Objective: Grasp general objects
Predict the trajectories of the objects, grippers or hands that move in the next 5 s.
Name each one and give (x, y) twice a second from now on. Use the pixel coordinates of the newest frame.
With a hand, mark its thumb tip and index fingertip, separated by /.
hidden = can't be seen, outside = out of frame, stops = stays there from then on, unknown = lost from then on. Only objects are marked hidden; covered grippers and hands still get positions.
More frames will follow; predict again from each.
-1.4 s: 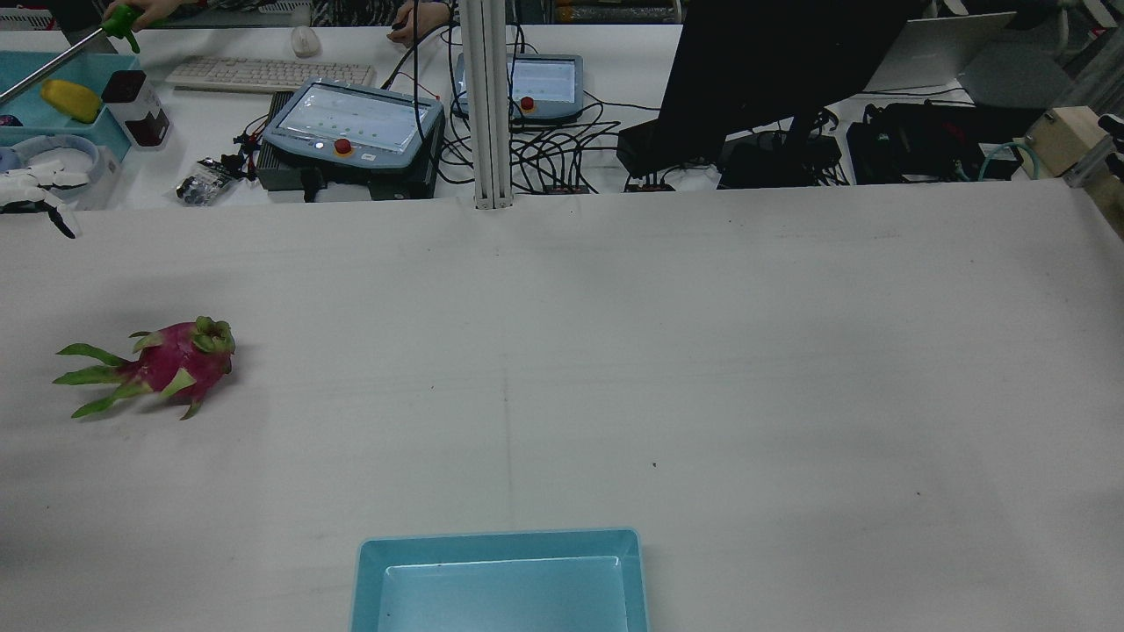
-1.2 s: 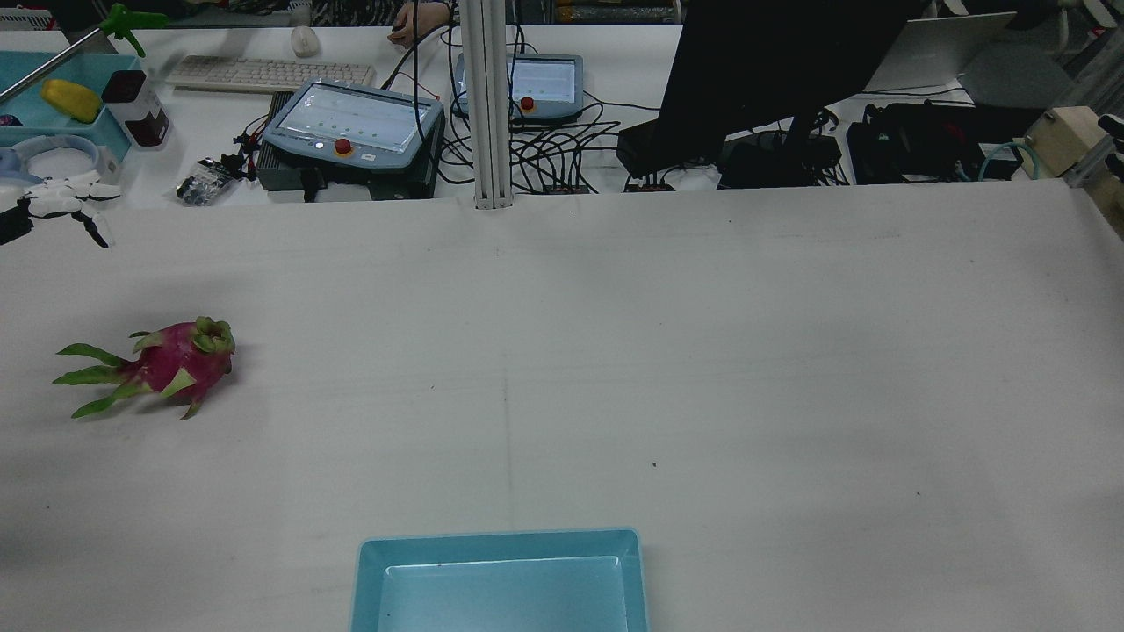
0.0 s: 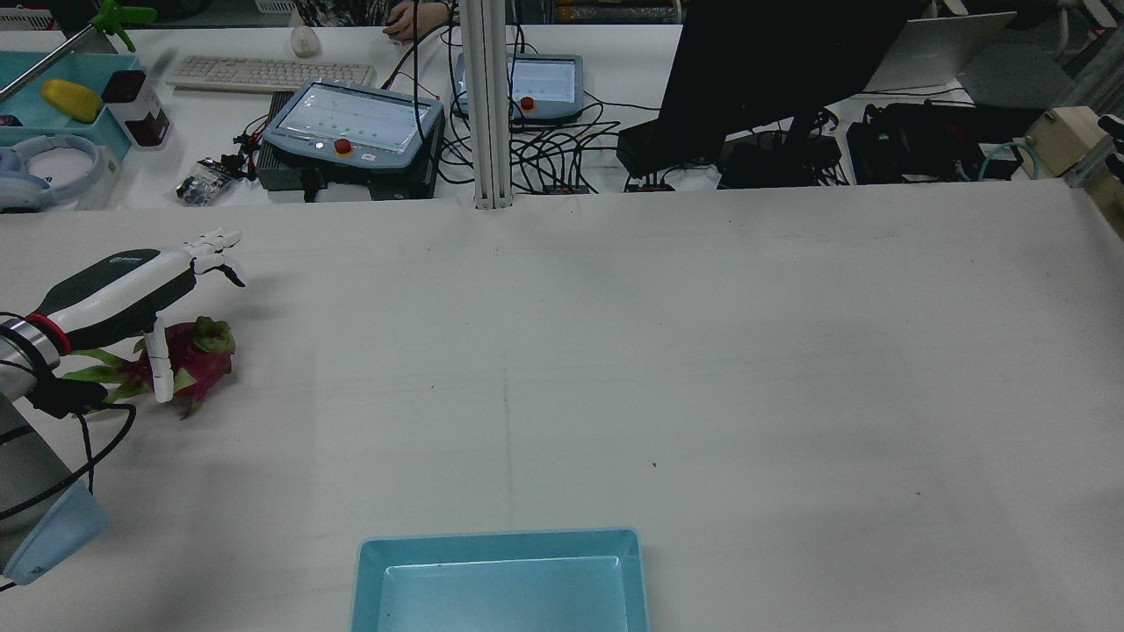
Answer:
pink dragon fruit: (170, 365) (170, 365) (179, 370) (181, 370) (183, 368) (186, 366) (256, 351) (344, 334) (460, 466) (515, 590) (535, 626)
five-fingered robot hand: (165, 400)/(246, 283) (162, 414)/(243, 300) (183, 430)/(250, 320) (188, 433)/(243, 336) (179, 431)/(243, 336) (169, 429)/(244, 334) (226, 414)/(314, 317) (300, 397)/(402, 295) (386, 522)/(511, 447) (439, 630)/(555, 569) (473, 630)/(568, 609)

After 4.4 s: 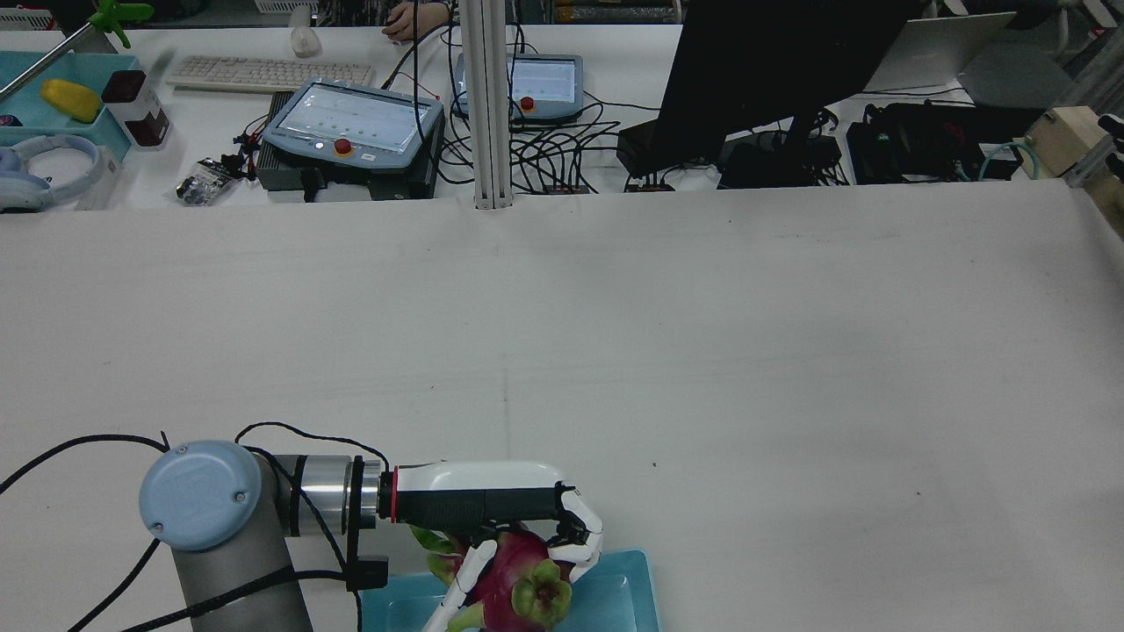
pink dragon fruit: (509, 578) (533, 627) (543, 625) stops
five-fingered robot hand: (428, 630)/(551, 555) (471, 630)/(566, 611) (480, 630)/(582, 605) (503, 630)/(659, 597) (485, 586)/(654, 536) (342, 404)/(413, 325) (227, 302)/(272, 221) (93, 225)/(109, 130) outside outside outside
human hand on the left: outside outside outside outside outside outside outside (161, 13)/(147, 26) (139, 18)/(128, 31) outside outside

